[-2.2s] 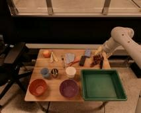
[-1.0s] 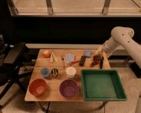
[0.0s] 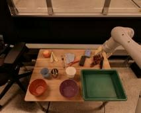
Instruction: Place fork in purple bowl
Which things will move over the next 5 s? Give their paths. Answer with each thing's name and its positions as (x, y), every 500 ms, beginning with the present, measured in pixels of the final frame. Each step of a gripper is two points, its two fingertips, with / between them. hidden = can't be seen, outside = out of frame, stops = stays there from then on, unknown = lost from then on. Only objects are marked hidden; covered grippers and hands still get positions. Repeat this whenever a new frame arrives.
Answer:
robot's right gripper: (96, 54)/(108, 57) (95, 53)/(107, 56) (81, 53)/(92, 55) (77, 54)/(88, 55) (72, 54)/(83, 55) (62, 54)/(72, 54) (60, 57)/(70, 56) (61, 57)/(71, 56) (60, 59)/(70, 57) (59, 60)/(69, 58) (57, 61)/(67, 59)

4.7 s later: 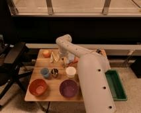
metal fork: (63, 62) (63, 62) (63, 62) (63, 62) (63, 62) (61, 59) (61, 54) (65, 59) (67, 62) (67, 62) (68, 71)
robot's right gripper: (59, 61)/(68, 58) (57, 62)/(66, 59) (57, 63)/(67, 60) (60, 62)/(66, 61) (63, 61)/(63, 61) (62, 59)/(62, 59) (62, 52)/(63, 52) (67, 57)/(67, 57) (68, 60)/(69, 60) (68, 60)/(69, 60) (69, 68)/(69, 67)

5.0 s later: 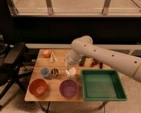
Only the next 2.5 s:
metal fork: (68, 71) (69, 82) (69, 86) (70, 89) (71, 88) (68, 90)
robot's right gripper: (69, 68)/(69, 67) (68, 78)/(69, 77) (69, 82)/(70, 82) (66, 87)/(72, 85) (65, 86)/(76, 83) (68, 83)/(79, 81)

